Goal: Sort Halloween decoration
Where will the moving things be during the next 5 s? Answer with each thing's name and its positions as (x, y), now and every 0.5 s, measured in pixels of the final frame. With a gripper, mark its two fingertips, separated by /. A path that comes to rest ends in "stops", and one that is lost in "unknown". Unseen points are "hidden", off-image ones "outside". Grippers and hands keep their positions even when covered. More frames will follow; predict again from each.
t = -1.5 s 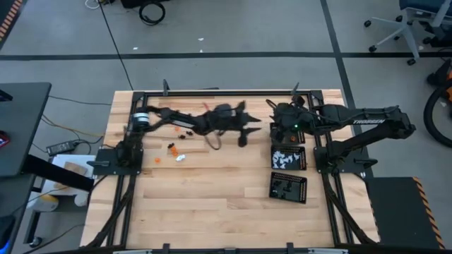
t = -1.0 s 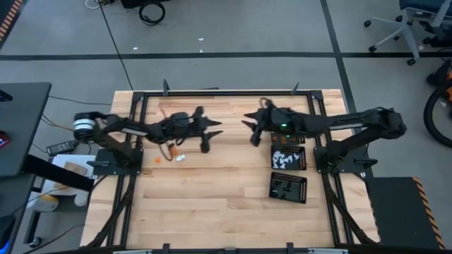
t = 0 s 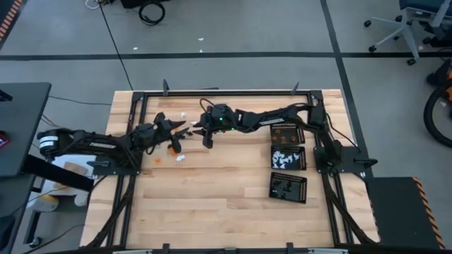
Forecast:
black bat decoration: (182, 136) (182, 136) (182, 136) (183, 136) (186, 135) (200, 138) (228, 150) (261, 168) (276, 178) (277, 182) (278, 183)
black bat decoration: (189, 133) (189, 133) (189, 133) (190, 133) (190, 133) (202, 137) (229, 150) (263, 167) (280, 178) (286, 184) (288, 186)
robot's left gripper: (186, 122)/(189, 128) (185, 131)/(187, 136) (182, 126)/(186, 132) (187, 127)/(190, 133) (191, 132)/(192, 135) (196, 136)/(196, 137) (235, 147)/(235, 148) (268, 167)/(268, 169) (280, 184)/(279, 185) (281, 183)/(278, 189) (272, 167)/(269, 174)
robot's right gripper: (193, 131)/(193, 126) (205, 133)/(205, 128) (204, 140)/(204, 135) (203, 145)/(203, 139) (203, 144)/(203, 139) (216, 131)/(216, 125) (244, 113)/(245, 107) (263, 104)/(266, 99) stops

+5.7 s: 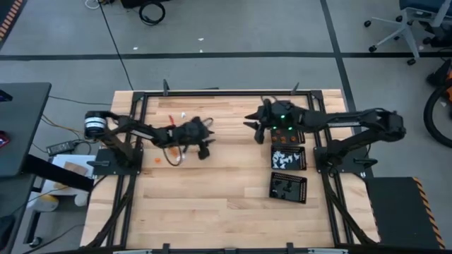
black bat decoration: hidden (171, 145) (171, 145) (171, 145) (171, 145) (174, 145) (181, 145) (188, 145) (192, 147) stops
robot's left gripper: (215, 133)/(216, 139) (198, 117)/(200, 121) (195, 119)/(197, 123) (197, 125)/(199, 130) (200, 130)/(202, 135) (174, 119)/(179, 123) (169, 124)/(174, 126) (181, 136)/(185, 139) (189, 137)/(192, 142) (174, 124)/(179, 127) (189, 133)/(193, 135)
robot's right gripper: (244, 123)/(245, 118) (227, 132)/(228, 127) (227, 133)/(228, 128) (227, 133)/(227, 128) (226, 134)/(226, 129) (219, 135)/(220, 129) (219, 138)/(219, 133) stops

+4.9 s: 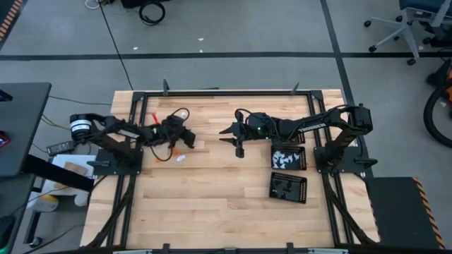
robot's left gripper: (186, 131)/(190, 133) (198, 146)/(201, 149) (200, 142)/(202, 146) (191, 132)/(194, 137) (192, 135)/(195, 140) (186, 129)/(189, 134) stops
robot's right gripper: (219, 139)/(219, 134) (219, 139)/(219, 134) (212, 151)/(212, 146) (202, 160)/(201, 154) (203, 157)/(201, 147) (199, 156)/(197, 147) (201, 160)/(198, 152) (201, 157)/(200, 153) (203, 156)/(202, 152) (219, 150)/(218, 146) (250, 138)/(250, 133)

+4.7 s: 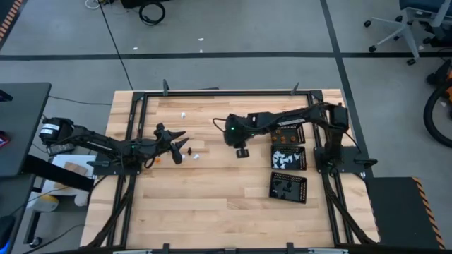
robot's right gripper: (229, 145)/(229, 141) (261, 136)/(261, 132) (281, 136)/(282, 131) (281, 138)/(282, 133) (283, 139)/(285, 133) (254, 127)/(256, 120) (213, 147)/(213, 140) (193, 155)/(192, 148) (183, 156)/(183, 149) (179, 158)/(179, 146) (187, 158)/(187, 147)

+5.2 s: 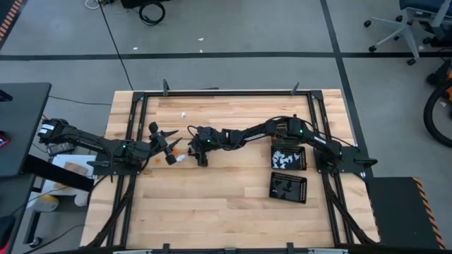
robot's right gripper: (188, 155)/(188, 145) (190, 155)/(190, 148) (190, 152)/(191, 148) (190, 151)/(190, 146) (187, 153)/(187, 145) (185, 154)/(186, 146) (186, 156)/(186, 150) (187, 153)/(188, 151) (198, 156)/(198, 154) (243, 175)/(243, 172) (267, 192)/(267, 189)

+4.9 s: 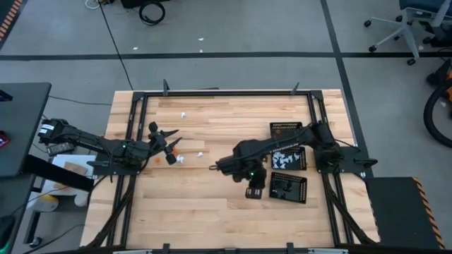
robot's right gripper: (262, 190)/(263, 187) (284, 191)/(285, 188) (284, 190)/(286, 183) (236, 163)/(237, 156) (201, 157)/(201, 149) (193, 158)/(193, 148) (195, 159)/(194, 154) (196, 156)/(196, 154) (202, 150)/(202, 148) (221, 148)/(221, 146) (243, 148)/(243, 146)

